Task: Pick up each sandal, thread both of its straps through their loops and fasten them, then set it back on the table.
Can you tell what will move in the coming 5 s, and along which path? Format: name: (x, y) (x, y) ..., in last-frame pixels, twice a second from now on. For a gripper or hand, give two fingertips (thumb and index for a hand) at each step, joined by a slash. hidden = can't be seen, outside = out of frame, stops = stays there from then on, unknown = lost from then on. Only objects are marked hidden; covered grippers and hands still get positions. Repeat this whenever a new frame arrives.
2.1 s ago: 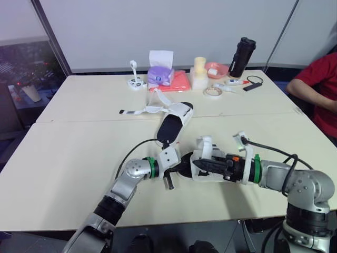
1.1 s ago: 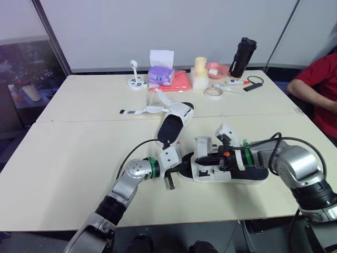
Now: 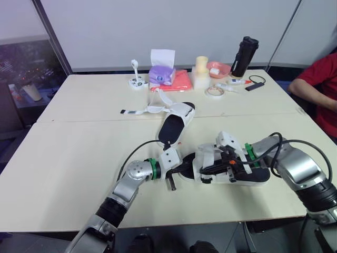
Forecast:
right gripper: (199, 172)/(201, 169) (202, 186)/(207, 167) (203, 198)/(212, 187) (199, 189)/(209, 181) (202, 180)/(207, 178) (205, 190)/(207, 188) (204, 186)/(206, 184) (202, 166)/(204, 166) (200, 146)/(202, 148) (200, 146)/(205, 137) (198, 143)/(203, 136)

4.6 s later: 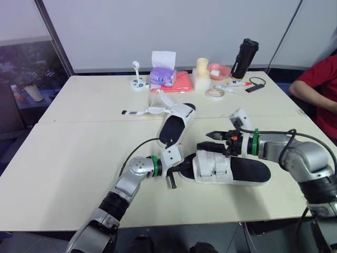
white sandal with black insole: (223, 167) (223, 167) (223, 167) (223, 167) (223, 167) (221, 166) (220, 166) (219, 165) (219, 165) (218, 164) (229, 142)
left gripper: (191, 164)/(190, 168) (190, 164)/(189, 168) (190, 164)/(189, 168) (190, 164)/(189, 168) (191, 164)/(190, 168) (186, 160)/(185, 163) (181, 156)/(180, 158) (176, 152)/(175, 154) (168, 166)/(167, 169) (167, 172)/(166, 174) (167, 172)/(166, 175)
right gripper: (200, 146)/(206, 134) (198, 142)/(202, 136) (196, 139)/(198, 137) (197, 143)/(202, 138) (199, 149)/(207, 138) (210, 153)/(217, 146) (222, 156)/(226, 154) (233, 160)/(235, 163) (225, 162)/(228, 167) (212, 163)/(217, 166) (221, 135)/(224, 139)

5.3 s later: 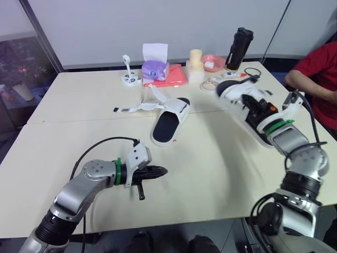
white sandal with black insole: (250, 111) (266, 130) (265, 131) (265, 131) (267, 132) stops
white sandal with black insole: (168, 119) (164, 117) (164, 117) (164, 117) (165, 117) (167, 116) (168, 122) (170, 136) (172, 148) (172, 152) (173, 154)
left gripper: (168, 170)/(167, 172) (169, 162)/(168, 164) (169, 157)/(166, 156) (163, 145)/(156, 133) (167, 129)/(162, 125) (170, 112)/(169, 117) (172, 109)/(172, 118) (172, 126)/(171, 132) (172, 140)/(170, 144) (173, 143)/(171, 147) (174, 144)/(171, 151)
right gripper: (242, 95)/(244, 101) (265, 107)/(264, 114) (256, 114)/(256, 123) (226, 131)/(228, 137) (217, 129)/(219, 134) (209, 127)/(210, 132) (205, 127)/(209, 131) (210, 131)/(218, 133) (213, 134)/(225, 134) (212, 137)/(223, 137) (210, 140)/(222, 139)
person's hand: outside outside outside outside outside outside (290, 68)/(289, 74) (284, 74)/(285, 79) (279, 79)/(281, 83) (278, 79)/(280, 82) (277, 79)/(279, 82)

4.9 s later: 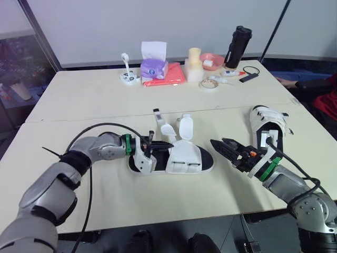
left gripper: (174, 145)/(172, 150) (175, 138)/(169, 155) (152, 128)/(151, 155) (154, 135)/(144, 137) (163, 129)/(157, 131) (165, 125)/(162, 128) (167, 126)/(165, 128) (173, 131)/(171, 133) (171, 130)/(169, 132) (163, 125)/(161, 127) (158, 117)/(156, 126)
right gripper: (210, 140)/(222, 139) (210, 143)/(222, 140) (211, 150)/(216, 145) (206, 154)/(208, 155) (201, 156)/(203, 159) (199, 156)/(201, 159) (199, 155)/(201, 158) (200, 154)/(202, 157) stops
person's hand: (276, 79)/(279, 82) (277, 80)/(279, 83) (283, 77)/(280, 75) outside outside outside outside outside outside outside outside

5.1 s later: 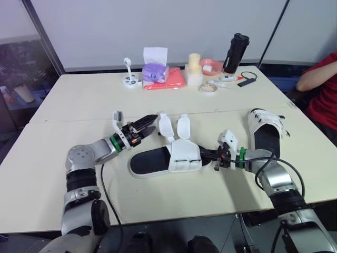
left gripper: (158, 115)/(156, 127) (162, 106)/(161, 125) (161, 106)/(160, 116) (169, 102)/(168, 107) (171, 108)/(170, 111) (170, 121)/(168, 125) (169, 133)/(167, 140) (170, 139)/(164, 141) (171, 145)/(161, 141) (174, 144)/(163, 138) (179, 131)/(173, 133)

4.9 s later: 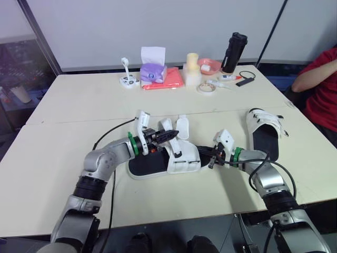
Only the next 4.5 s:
left gripper: (179, 132)/(173, 133) (177, 130)/(174, 132) (180, 128)/(178, 131) (183, 127)/(180, 129) (182, 134)/(180, 136) (181, 141)/(178, 142) (183, 150)/(180, 150) (183, 157)/(179, 151) (180, 169)/(172, 153) (177, 183)/(171, 164)

